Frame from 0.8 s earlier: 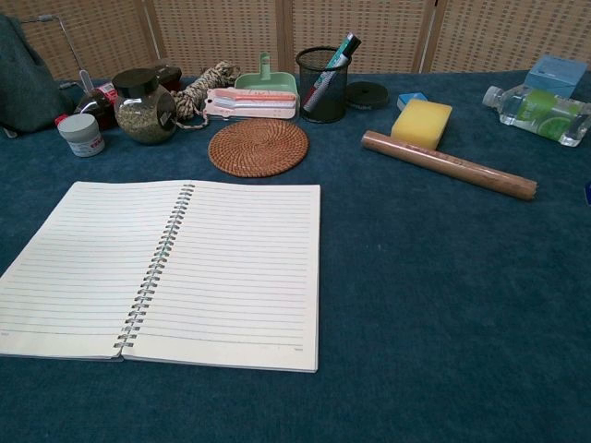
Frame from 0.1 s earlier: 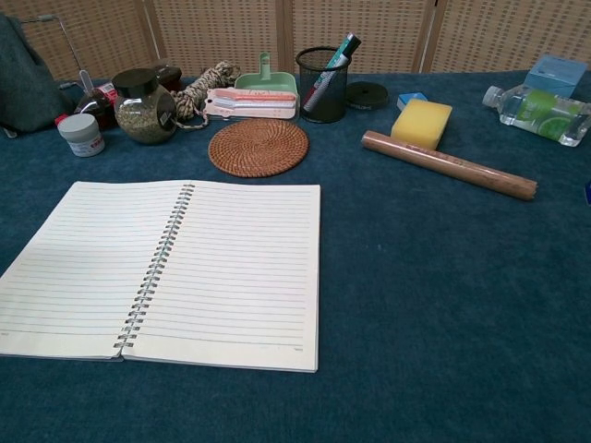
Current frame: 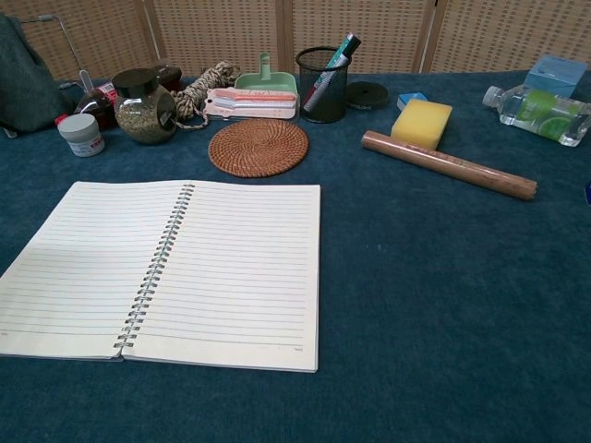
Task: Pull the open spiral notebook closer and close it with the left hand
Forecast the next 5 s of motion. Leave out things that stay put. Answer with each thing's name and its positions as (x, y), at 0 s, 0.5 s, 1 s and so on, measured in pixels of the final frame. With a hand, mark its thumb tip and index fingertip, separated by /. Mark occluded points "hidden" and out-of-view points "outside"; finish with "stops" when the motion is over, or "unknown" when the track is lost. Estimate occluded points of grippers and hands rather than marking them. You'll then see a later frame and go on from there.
white spiral notebook: (159, 266) (159, 266) (159, 266) (148, 270) (107, 284) (76, 305) (61, 320) (55, 329) (54, 330) (55, 330) (64, 326)
left robot hand: outside outside (0, 339)/(67, 291) (0, 364)/(53, 320) outside outside outside outside outside outside outside

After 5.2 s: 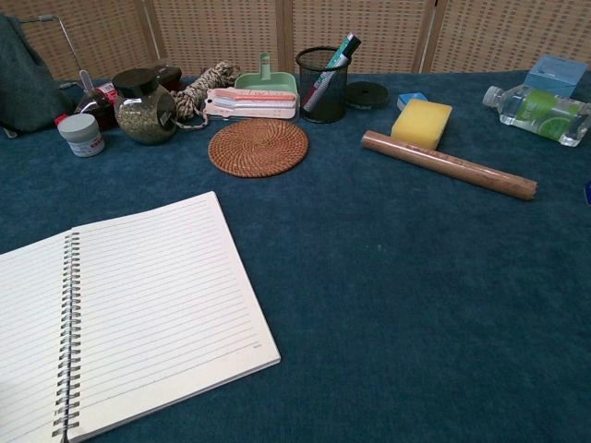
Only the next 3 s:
white spiral notebook: (70, 323) (74, 317) (39, 310) (48, 295) (82, 274) (112, 284) (131, 298)
left robot hand: outside outside outside outside outside (20, 279)/(69, 201) (50, 246)/(127, 167)

